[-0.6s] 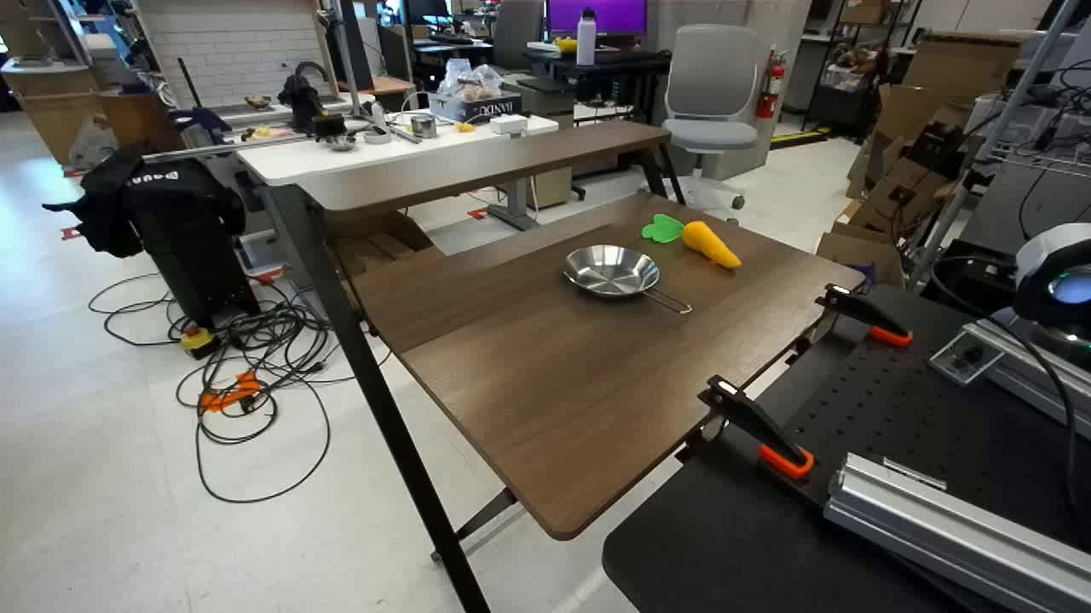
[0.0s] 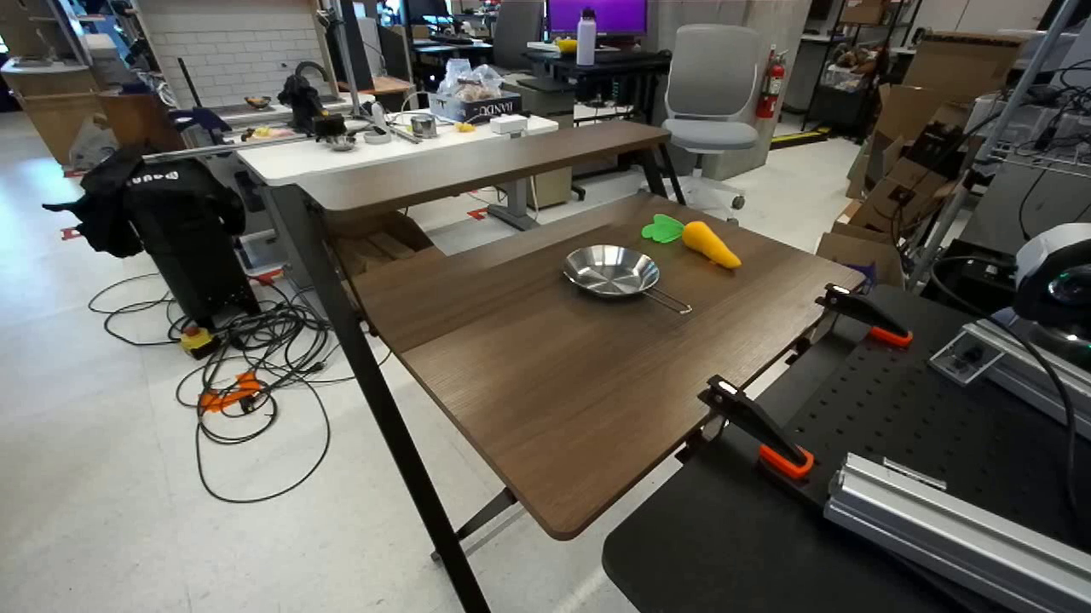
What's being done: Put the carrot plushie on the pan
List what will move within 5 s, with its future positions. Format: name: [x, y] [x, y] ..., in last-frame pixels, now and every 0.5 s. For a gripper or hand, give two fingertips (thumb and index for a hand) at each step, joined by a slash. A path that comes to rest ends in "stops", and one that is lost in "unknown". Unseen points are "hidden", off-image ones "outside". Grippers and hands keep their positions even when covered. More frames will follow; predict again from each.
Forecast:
orange carrot plushie: [696, 240] [696, 240] [696, 240] [696, 240] [696, 240] [696, 240] [696, 240] [696, 240] [697, 240] [692, 234] [669, 218]
human hand: outside outside outside outside outside outside [1057, 148]/[1014, 145] [1060, 162]/[1032, 173] [1067, 163]/[1038, 177] [1082, 141]/[1072, 155] outside
gripper: outside outside [901, 27]/[855, 30] [848, 91]/[802, 103] [814, 135]/[768, 147] [774, 176]/[731, 188] [747, 202]/[708, 215] [735, 222]/[697, 235] [716, 239]/[693, 248] [701, 241]/[695, 244] [680, 225]/[675, 227]

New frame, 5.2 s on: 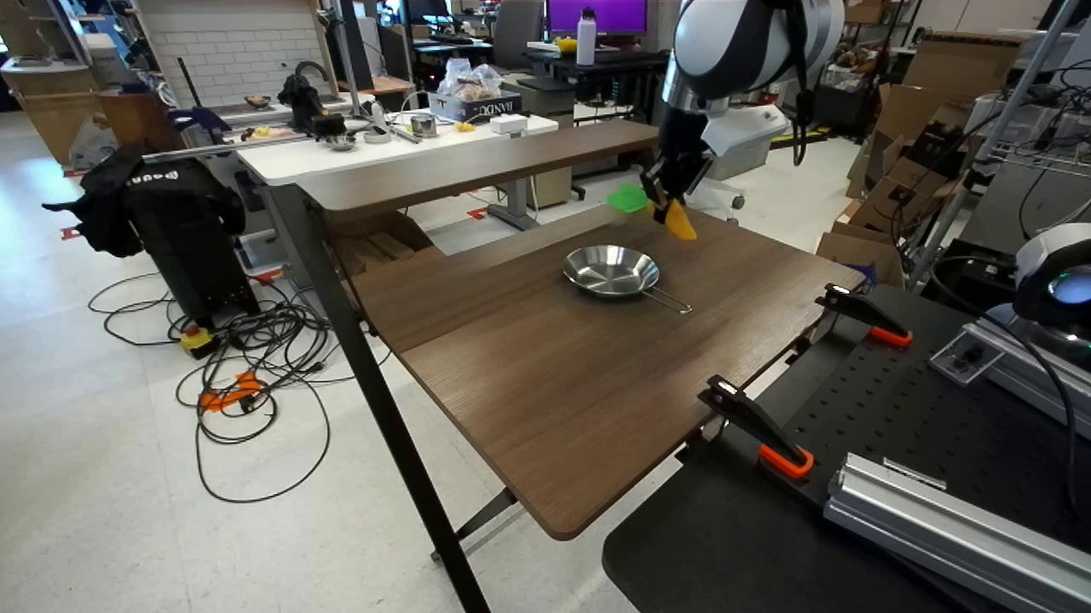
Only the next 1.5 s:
orange carrot plushie: [658, 211] [620, 215] [603, 231] [598, 253]
gripper: [665, 218]/[661, 220] [623, 219]/[619, 221] [605, 234]/[600, 237] [617, 228]/[592, 241]

